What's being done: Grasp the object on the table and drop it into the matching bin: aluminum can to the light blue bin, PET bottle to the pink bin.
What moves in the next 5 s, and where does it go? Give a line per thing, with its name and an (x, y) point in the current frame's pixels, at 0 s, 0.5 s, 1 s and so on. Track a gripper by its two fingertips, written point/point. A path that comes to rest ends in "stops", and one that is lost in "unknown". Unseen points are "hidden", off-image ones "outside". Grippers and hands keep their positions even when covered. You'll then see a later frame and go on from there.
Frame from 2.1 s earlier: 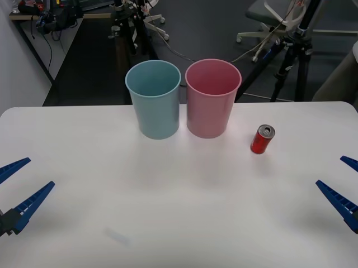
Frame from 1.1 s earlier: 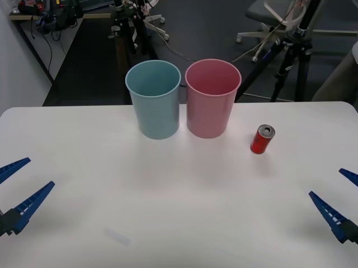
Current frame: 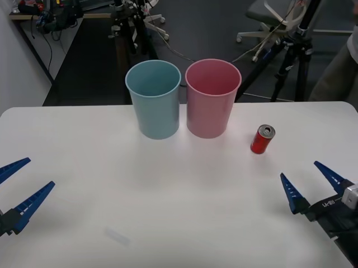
robot's right gripper: (284, 175)/(315, 164) (264, 168)/(293, 157) (252, 164)/(279, 154) (251, 154)/(279, 146) (248, 151)/(276, 143) (245, 147)/(273, 140) (242, 143)/(269, 136) (241, 139)/(268, 132) (244, 138)/(265, 133) (254, 135)/(255, 135) (253, 134)/(255, 134)

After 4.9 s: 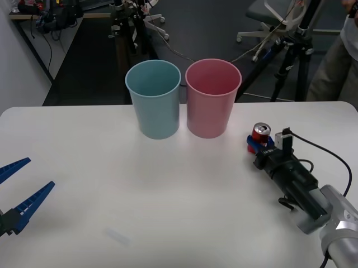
red aluminum can: (259, 138) (259, 137) (252, 135) (244, 130) (234, 114) (213, 79) (187, 56) (168, 44) (157, 42) (152, 44) hidden
robot's right gripper: (253, 135)/(255, 135) (252, 134)/(254, 133) (244, 130)/(246, 130) (237, 131)/(239, 130) (223, 105)/(226, 104) (204, 73)/(207, 72) (175, 50)/(177, 49) (159, 38)/(161, 38) (151, 39)/(153, 38) (147, 41)/(150, 40) (137, 44)/(159, 37)

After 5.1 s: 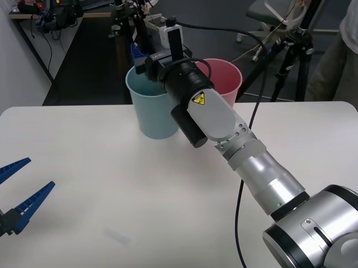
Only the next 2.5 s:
robot's right gripper: (133, 45)/(163, 36) (131, 45)/(165, 34) (144, 56)/(178, 43) (187, 93)/(218, 75) (235, 124)/(263, 100) (267, 153)/(292, 127)

